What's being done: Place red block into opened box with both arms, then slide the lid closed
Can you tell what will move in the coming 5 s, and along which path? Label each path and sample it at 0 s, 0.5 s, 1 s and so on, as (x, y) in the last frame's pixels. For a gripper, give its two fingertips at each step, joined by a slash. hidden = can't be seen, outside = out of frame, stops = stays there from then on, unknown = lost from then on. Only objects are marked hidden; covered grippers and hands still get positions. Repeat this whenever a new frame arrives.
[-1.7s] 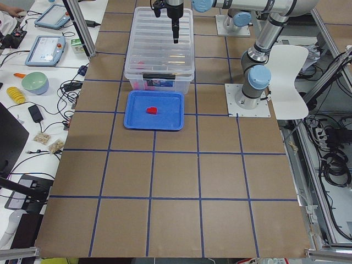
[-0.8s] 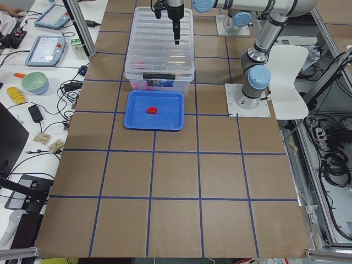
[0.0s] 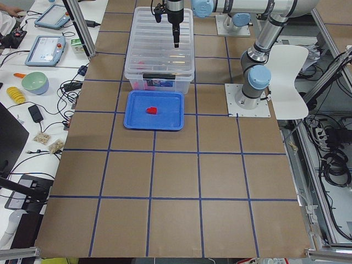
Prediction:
clear plastic lid: (161, 40) (161, 40) (161, 40) (161, 38) (162, 35) (162, 30) (162, 26) (162, 22) (163, 19) stops
robot's left gripper: (177, 48)/(176, 37) (180, 43)/(180, 32) (180, 47)/(180, 35) (176, 58)/(177, 46) (176, 74)/(178, 61) (173, 87)/(175, 73) (167, 100)/(169, 86) (161, 108)/(164, 95) (159, 111)/(162, 98) (157, 114)/(159, 101) (155, 117)/(157, 105)
robot's right gripper: outside (169, 7)/(170, 0) (166, 11)/(167, 4) (165, 13)/(167, 6) (164, 10)/(166, 3) (164, 5)/outside (165, 1)/outside outside outside stops

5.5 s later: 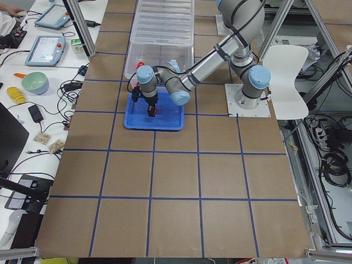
red block: (152, 111) (152, 111) (150, 112) (150, 103) (152, 86) (156, 71) (160, 56) (160, 63) hidden hidden hidden
robot's left gripper: (154, 116)/(156, 104) (153, 118)/(156, 106) (153, 116)/(154, 111) (151, 110)/(152, 106) (154, 86)/(156, 81) (159, 64)/(160, 59) (163, 57)/(163, 53) (162, 66)/(163, 62) (162, 74)/(162, 70) (163, 79)/(163, 75) (163, 82)/(164, 78)

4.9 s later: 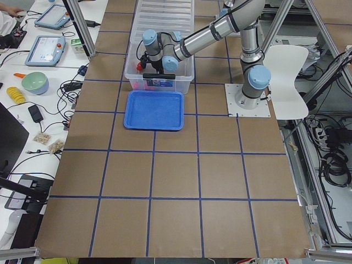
clear plastic lid: (163, 18) (163, 18) (163, 18) (163, 18) (162, 23) (162, 28) (161, 35) (161, 39) stops
robot's left gripper: (163, 81)/(163, 77) (163, 83)/(164, 75) (159, 76)/(160, 65) (161, 59)/(163, 48) (176, 48)/(177, 37) (182, 49)/(183, 38) (184, 50)/(185, 39) (184, 50)/(185, 39) (184, 49)/(185, 38) stops
robot's right gripper: outside outside outside outside outside (168, 0)/outside (166, 7)/outside (166, 8)/(168, 1) outside outside outside

